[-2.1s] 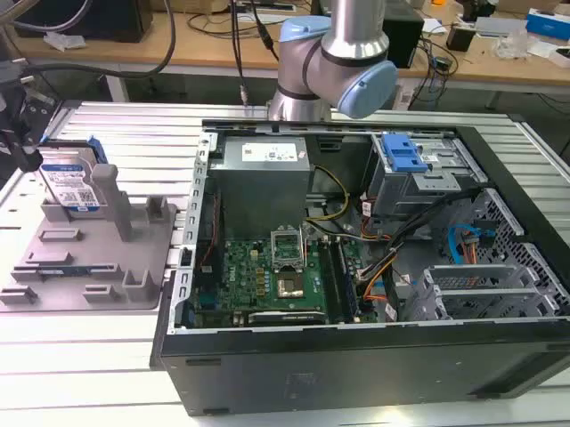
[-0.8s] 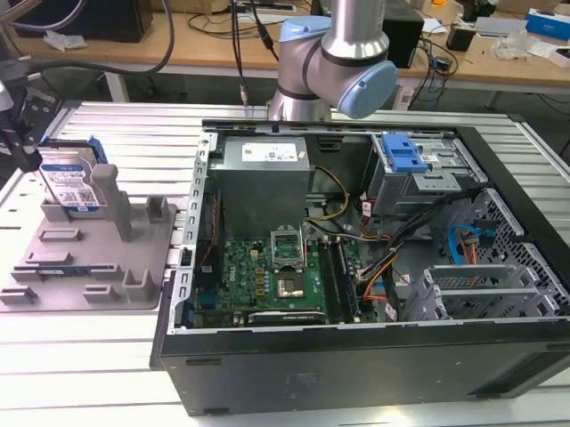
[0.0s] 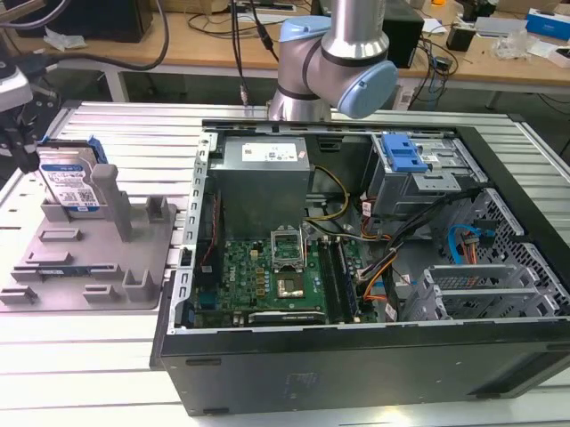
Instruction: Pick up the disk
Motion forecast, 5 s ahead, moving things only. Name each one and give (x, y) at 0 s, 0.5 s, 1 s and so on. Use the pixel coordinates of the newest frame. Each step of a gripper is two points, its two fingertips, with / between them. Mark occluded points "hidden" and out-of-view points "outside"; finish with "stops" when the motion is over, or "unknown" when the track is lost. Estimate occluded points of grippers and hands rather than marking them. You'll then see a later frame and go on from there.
black two-finger gripper: (25, 172)/(35, 169) (25, 173)/(35, 170) (24, 174)/(36, 169) (22, 177)/(39, 168) (20, 179)/(43, 166) (18, 181)/(44, 164) (16, 183)/(46, 162) (16, 185)/(46, 160) (18, 185)/(43, 160) stops

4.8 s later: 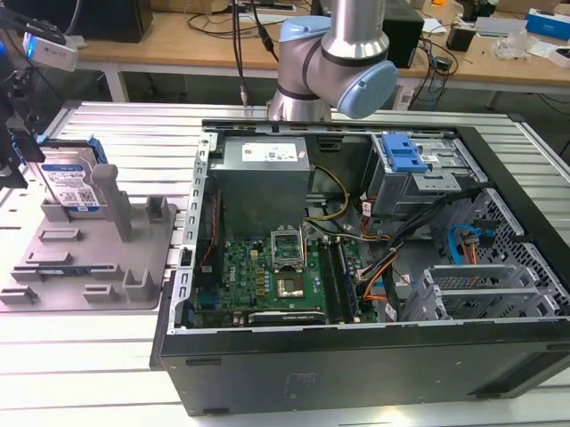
black two-finger gripper: (20, 187)/(39, 161) (21, 187)/(39, 160) (25, 173)/(43, 148) (28, 165)/(44, 141) (29, 156)/(45, 133) (27, 154)/(43, 132) (25, 152)/(41, 131) (23, 150)/(39, 130) (20, 149)/(37, 129) (21, 149)/(38, 130) (25, 152)/(40, 132)

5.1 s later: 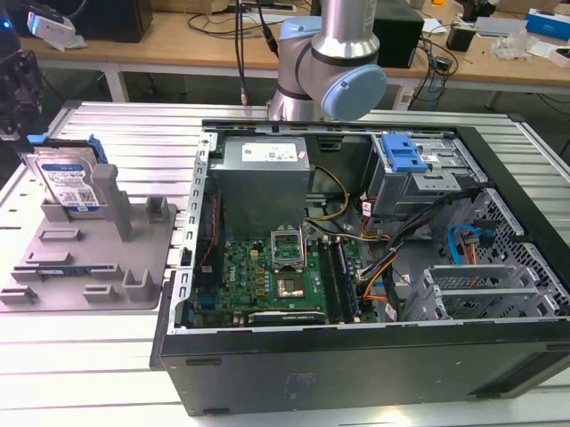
black two-finger gripper: (26, 153)/(41, 133) (28, 157)/(43, 135) (29, 158)/(44, 137) (31, 161)/(46, 140) (33, 165)/(47, 142) (35, 168)/(49, 145) (37, 169)/(50, 148) (39, 169)/(49, 152) (41, 169)/(48, 157) stops

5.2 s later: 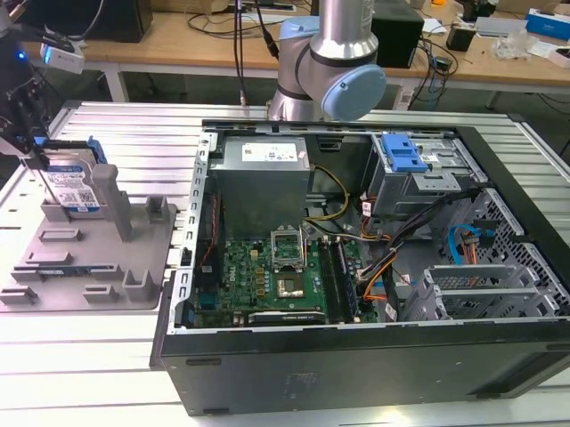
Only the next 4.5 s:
hard disk in blue caddy: (71, 180) (66, 169) (60, 157) (53, 145) (42, 122) (32, 102) (24, 85) (16, 70) (12, 64) (12, 64)
black two-finger gripper: (41, 169)/(47, 157) (34, 156)/(41, 145) (27, 143)/(33, 131) (19, 128)/(25, 117) outside outside outside outside outside outside

